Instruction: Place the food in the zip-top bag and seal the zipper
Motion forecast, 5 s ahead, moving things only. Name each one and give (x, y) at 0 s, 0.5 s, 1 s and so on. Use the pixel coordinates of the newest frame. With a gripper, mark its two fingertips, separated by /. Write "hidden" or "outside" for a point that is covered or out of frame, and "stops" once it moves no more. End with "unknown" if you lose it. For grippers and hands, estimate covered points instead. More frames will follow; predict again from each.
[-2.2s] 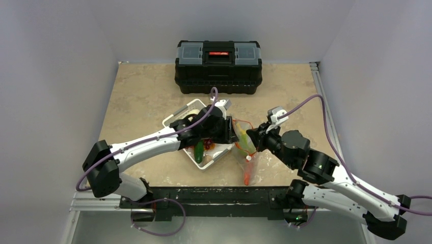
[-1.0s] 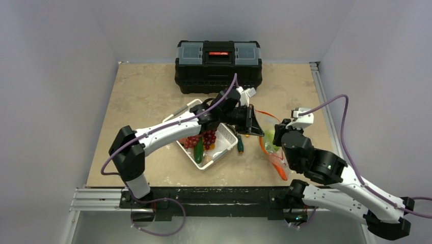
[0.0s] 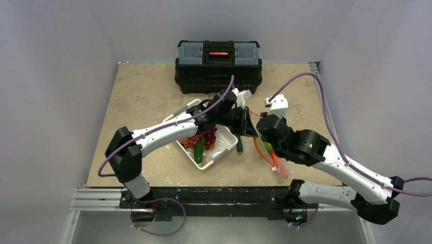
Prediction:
clear zip-top bag with orange zipper: (269, 142) (269, 142) (267, 141) (265, 138) (271, 138) (260, 141) stops
green cabbage: (268, 141) (268, 142) (266, 139) (262, 133) (269, 135) (259, 141) stops
orange carrot: (277, 162) (277, 162) (275, 162) (264, 159) (278, 160) (275, 162) stops
pink peach: (184, 137) (184, 137) (184, 137) hidden hidden (183, 137) (183, 136) (183, 136) (184, 130) (199, 120) (232, 128)
robot's left gripper: (257, 135)/(257, 135) (257, 135)/(257, 135) (237, 134)/(247, 136) (196, 142)/(212, 146) (192, 144)/(208, 149) (180, 128)/(194, 129) (176, 129)/(188, 129) (176, 131)/(190, 132) (178, 126)/(190, 127) (184, 112)/(196, 113) (227, 121)/(235, 122)
robot's right gripper: (265, 125)/(270, 124) (265, 127)/(267, 127) (268, 122)/(269, 122) (278, 115)/(279, 115) (278, 114)/(279, 114) (260, 124)/(261, 123) stops

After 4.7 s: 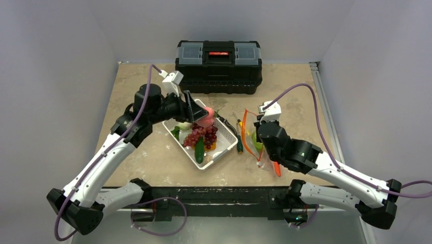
green cabbage: (260, 140) (258, 140) (255, 142) (252, 142) (251, 142) (252, 141) stops
orange carrot: (275, 162) (272, 161) (269, 159) stops
pink peach: (205, 117) (237, 131) (248, 137) (251, 136) (255, 144) (263, 152) stops
light red grape bunch: (193, 138) (193, 138) (193, 138) (193, 138) (193, 138) (193, 138) (193, 138) (193, 138) (193, 138) (193, 131) (198, 126)
robot's left gripper: (198, 111)/(208, 112) (235, 126)/(244, 126) (242, 130)/(251, 129) (245, 133)/(255, 130) (249, 140)/(260, 138) (242, 141)/(258, 142) (207, 133)/(225, 135) (180, 129)/(198, 131) (188, 132)/(206, 136) (192, 132)/(196, 133) (190, 121)/(192, 122)

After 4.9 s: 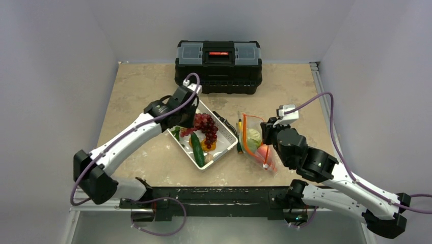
light red grape bunch: (193, 125) (219, 128) (241, 126) (249, 124) (255, 140) (259, 146) stops
robot's left gripper: (190, 122)/(192, 123) (211, 116)/(212, 116) (240, 124)/(241, 124) (251, 123)/(252, 123) (256, 140)/(257, 139) (261, 148)/(263, 147) (246, 152)/(257, 144) (216, 138)/(229, 135) (189, 136)/(207, 136) (195, 137)/(212, 139) (200, 132)/(216, 127)

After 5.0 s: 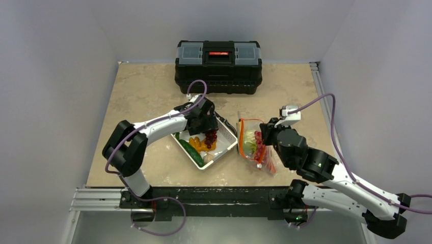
clear zip-top bag with orange zipper: (256, 145) (256, 145) (256, 145) (256, 145) (256, 146) (257, 147) (261, 148) (265, 147) (269, 144) (267, 147) (265, 148)
green cabbage: (250, 142) (250, 142) (250, 142) (250, 142) (251, 144) (252, 145) (255, 146) hidden hidden (269, 136) (268, 136)
orange carrot: (268, 160) (268, 160) (268, 160) (268, 160) (269, 161) (270, 162) (273, 163) (275, 164) (279, 162) (276, 163) (274, 164)
light red grape bunch: (259, 146) (259, 146) (259, 146) (259, 146) (259, 147) (261, 149) (265, 150) (266, 153) (269, 155) (268, 159) (266, 160)
dark purple grape bunch: (209, 131) (207, 127) (208, 125) (213, 125) (235, 124) (249, 119) (257, 126) (258, 137) (265, 138) (265, 140) (262, 141)
robot's left gripper: (199, 132)/(215, 127) (206, 129)/(212, 126) (201, 121)/(205, 120) (210, 125)/(212, 125) (233, 127)/(234, 127) (249, 121)/(250, 122) (257, 130)/(258, 131) (257, 144)/(258, 144) (266, 145)/(268, 146) (261, 143)/(263, 144) (253, 143)/(261, 145)
robot's right gripper: (261, 123)/(262, 123) (262, 124)/(263, 124) (262, 124)/(263, 124) (261, 123)/(262, 123) (260, 124)/(261, 124) (263, 125)/(264, 125) (270, 126)/(271, 126) (273, 125)/(274, 126) stops

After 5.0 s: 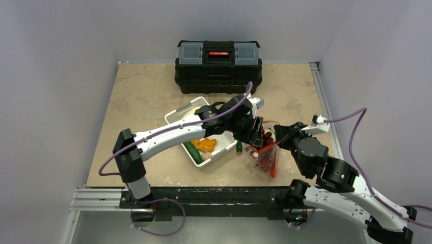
green cabbage: (268, 136) (268, 137) (267, 137) (268, 137) (251, 144) (255, 145) (259, 144) (245, 145) stops
orange carrot: (274, 164) (279, 162) (277, 163) (279, 164) (260, 169) (269, 167) (278, 165) (257, 170) stops
pink peach: hidden hidden hidden hidden (251, 164) (262, 163) (268, 163) (252, 165) stops
light red grape bunch: (266, 160) (269, 160) (268, 161) (269, 161) (260, 165) (264, 162) (270, 160) (257, 166) stops
dark purple grape bunch: (262, 142) (261, 140) (261, 141) (262, 140) (259, 147) (265, 147) (268, 145) (259, 153) (259, 154) (259, 153) (260, 151)
robot's left gripper: (252, 142)/(262, 145) (238, 141)/(244, 143) (245, 147)/(252, 147) (251, 146)/(252, 146) (267, 138)/(268, 138) (264, 143)/(265, 143) stops
robot's right gripper: (275, 125)/(276, 125) (275, 125)/(276, 125) (275, 125)/(276, 125) (276, 125)/(277, 126) (279, 125)/(280, 125) (276, 124)/(277, 125) (270, 124)/(270, 124) (264, 125)/(271, 124) (265, 137)/(286, 137) (265, 140)/(288, 146) (273, 132)/(278, 133)

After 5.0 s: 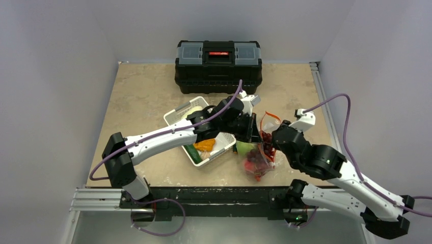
clear zip-top bag with orange zipper: (259, 148) (265, 144) (271, 150) (263, 148) (261, 148) (259, 148) (254, 148) (247, 150) (245, 152) stops
green cabbage: (246, 145) (254, 142) (264, 146) (254, 144) hidden hidden hidden hidden hidden hidden hidden
orange carrot: (257, 170) (267, 167) (279, 167) (276, 167) (273, 168) (272, 168) (264, 168) (252, 171) (247, 173) stops
pink peach: (251, 164) (260, 162) (272, 162) (269, 162) hidden hidden hidden hidden hidden hidden hidden
light red grape bunch: (259, 166) (269, 164) (273, 162) (267, 164) (263, 164) (261, 164) (252, 162) (243, 165) (239, 166) stops
dark purple grape bunch: (261, 150) (266, 149) (269, 149) (263, 152) (259, 150) (258, 149) (253, 148) (245, 152) stops
robot's left gripper: (262, 141)/(262, 141) (274, 134)/(275, 135) (258, 142)/(263, 144) (240, 132)/(255, 140) (235, 149)/(250, 156) (239, 146)/(252, 151) (242, 142)/(243, 143) (240, 146)/(240, 146) (236, 145)/(236, 146) (236, 145)/(237, 146) (234, 141)/(239, 146)
robot's right gripper: (273, 132)/(277, 133) (279, 127)/(280, 127) (266, 131)/(267, 131) (258, 129)/(259, 129) (254, 128)/(254, 128) (254, 128)/(254, 128) (253, 126)/(261, 128) (246, 130)/(262, 124) (247, 122)/(264, 123) (244, 124)/(262, 133) (249, 132)/(250, 132)

